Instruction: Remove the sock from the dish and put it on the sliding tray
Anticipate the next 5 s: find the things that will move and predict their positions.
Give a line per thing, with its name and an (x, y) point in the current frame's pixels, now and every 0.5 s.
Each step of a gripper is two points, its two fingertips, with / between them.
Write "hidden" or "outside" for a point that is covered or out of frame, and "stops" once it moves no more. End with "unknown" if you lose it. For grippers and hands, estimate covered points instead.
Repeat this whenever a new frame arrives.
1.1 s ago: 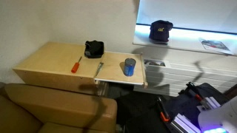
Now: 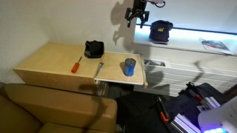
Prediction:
black and grey sock: (94, 48) (94, 48) (94, 48) (94, 48) (94, 48) (94, 48) (94, 49) (94, 50) (93, 48) (100, 42) (112, 33)
gripper: (141, 28)/(129, 27) (120, 33)/(109, 34) (106, 35)/(95, 36) (102, 47)/(90, 48) (101, 47)/(90, 47) (101, 47)/(89, 47) (100, 48)/(89, 48) (97, 51)/(91, 51) (93, 49)/(92, 48) (85, 35)/(84, 35) (91, 13)/(91, 13)

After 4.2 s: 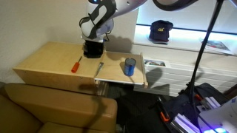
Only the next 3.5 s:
black and grey sock: (93, 47) (105, 38) (116, 29) (126, 27) (126, 51) (125, 60) (124, 60) (123, 60)
gripper: (91, 45)/(90, 45) (85, 27)/(84, 27) (99, 7)/(98, 7) (124, 23)/(123, 23) (126, 54)/(125, 54) (122, 60)/(122, 60) (121, 60)/(117, 59) (124, 45)/(113, 44)

